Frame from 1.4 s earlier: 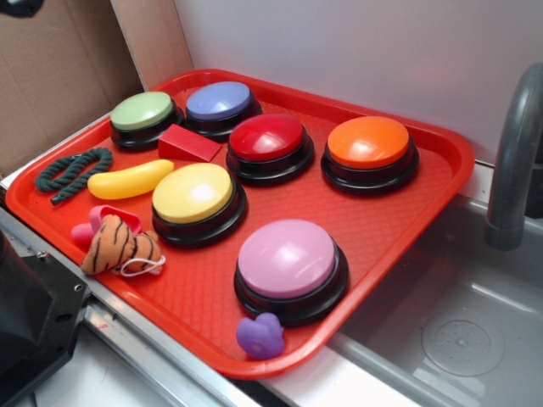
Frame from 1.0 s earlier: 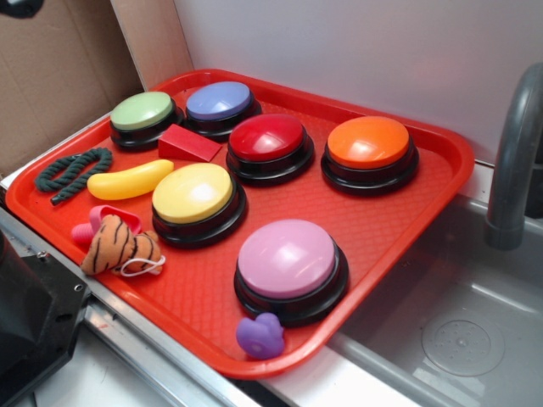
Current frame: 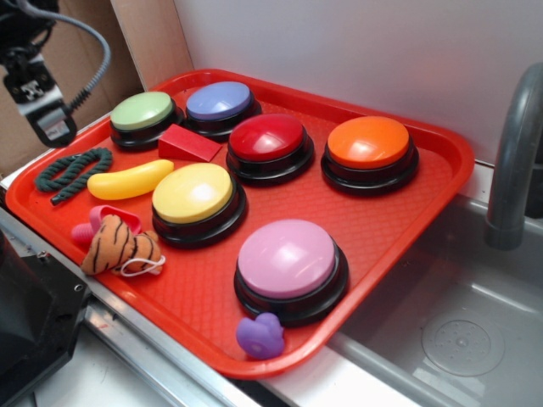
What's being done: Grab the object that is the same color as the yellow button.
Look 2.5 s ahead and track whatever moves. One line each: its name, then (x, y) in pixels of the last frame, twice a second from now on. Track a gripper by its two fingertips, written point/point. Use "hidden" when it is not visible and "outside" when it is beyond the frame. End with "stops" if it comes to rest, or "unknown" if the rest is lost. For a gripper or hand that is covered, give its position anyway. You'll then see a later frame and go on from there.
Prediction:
yellow toy banana: (131, 181) (131, 181) (131, 181) (130, 178) (119, 163) (110, 132)
robot's right gripper: (57, 104)/(74, 135) (103, 133)/(108, 166) (132, 156)/(130, 190) (140, 170)/(137, 202) (132, 167)/(131, 188) (127, 137)/(138, 151)

